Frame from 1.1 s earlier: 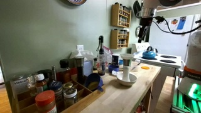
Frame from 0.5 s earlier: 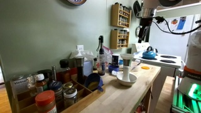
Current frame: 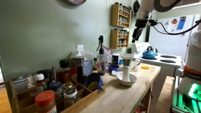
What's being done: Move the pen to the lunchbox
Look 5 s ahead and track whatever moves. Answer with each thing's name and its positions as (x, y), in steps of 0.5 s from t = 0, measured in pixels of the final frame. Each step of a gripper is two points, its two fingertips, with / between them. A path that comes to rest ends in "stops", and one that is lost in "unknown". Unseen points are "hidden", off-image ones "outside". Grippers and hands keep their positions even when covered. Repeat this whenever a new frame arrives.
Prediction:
black pen: (114, 64) (114, 64) (114, 64) (114, 64) (114, 64) (114, 64) (114, 64) (114, 64) (118, 58) (129, 54) (133, 53)
gripper: (136, 41)/(133, 43) (129, 50)/(125, 51) (126, 51)/(123, 52) (122, 59)/(118, 60) (121, 59)/(117, 60) (118, 64)/(115, 65) (117, 66)/(115, 67) (115, 66)/(115, 66) (118, 60)/(117, 60) (131, 57)/(130, 57) (133, 54)/(133, 54)

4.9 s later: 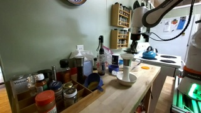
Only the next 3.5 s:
black pen: (131, 52) (138, 54) (141, 55) (145, 56) (145, 57) (142, 58) (141, 61) (140, 64)
gripper: (133, 54)/(133, 54) (140, 55)/(140, 56) (145, 55)/(145, 55) (149, 56)/(149, 56) (147, 56)/(148, 57) (145, 56)/(146, 57) (145, 58)/(146, 58) (142, 59)/(143, 60)

